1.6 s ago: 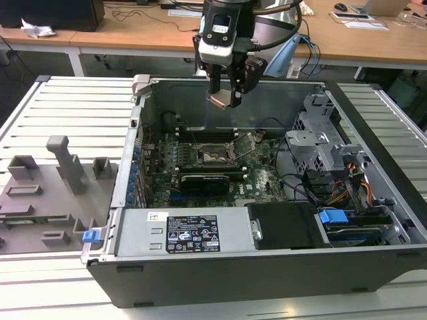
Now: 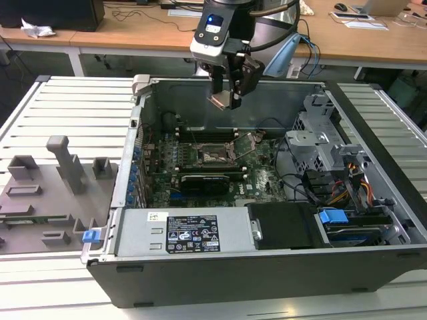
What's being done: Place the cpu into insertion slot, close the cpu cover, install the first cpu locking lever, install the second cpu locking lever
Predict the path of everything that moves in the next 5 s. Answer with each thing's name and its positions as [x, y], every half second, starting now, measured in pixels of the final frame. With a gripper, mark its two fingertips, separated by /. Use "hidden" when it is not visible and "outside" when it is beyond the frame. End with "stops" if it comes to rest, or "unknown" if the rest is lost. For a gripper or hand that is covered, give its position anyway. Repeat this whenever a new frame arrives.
gripper: [232, 117]/[216, 105] [231, 118]/[217, 105] [231, 118]/[218, 105] [231, 120]/[219, 106] [230, 121]/[220, 106] [230, 121]/[221, 107] [229, 122]/[222, 108] [229, 123]/[222, 108] stops

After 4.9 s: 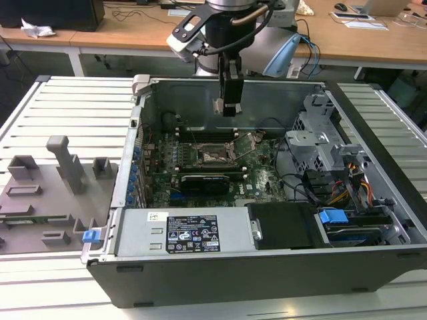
silver CPU chip: [227, 107] [227, 109] [227, 111] [226, 115] [225, 118] [225, 121] [224, 125] [223, 129] [222, 134] [222, 138] [221, 139]
gripper: [227, 125]/[224, 110] [227, 128]/[224, 112] [226, 129]/[224, 114] [226, 131]/[224, 116] [226, 136]/[222, 120] [225, 140]/[222, 125] [225, 142]/[221, 127] [224, 145]/[221, 130] [223, 150]/[220, 135] [222, 155]/[220, 140] [222, 157]/[219, 142]

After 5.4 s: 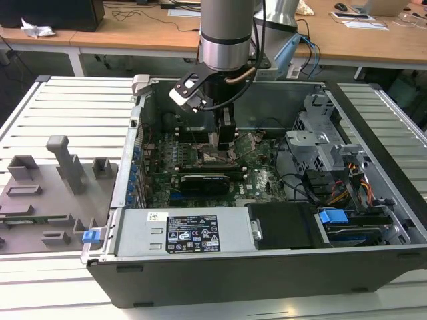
silver CPU chip: [221, 140] [220, 142] [220, 143] [218, 145] [217, 146] [216, 148] [215, 149] [215, 151] stops
gripper: [222, 157]/[219, 142] [222, 158]/[219, 143] [221, 160]/[218, 145] [220, 161]/[217, 146] [219, 161]/[216, 146] [216, 162]/[214, 148] [215, 163]/[213, 149] [215, 166]/[213, 152] stops

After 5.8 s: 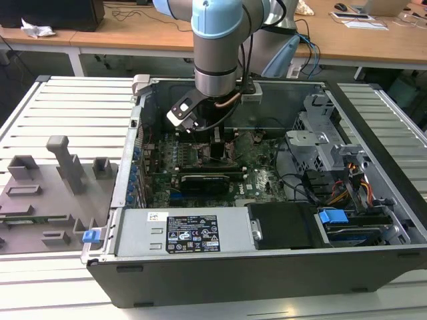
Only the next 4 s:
gripper: [215, 169]/[213, 153] [215, 169]/[213, 153] [215, 166]/[213, 150] [214, 161]/[214, 155] [214, 157]/[214, 157] stops

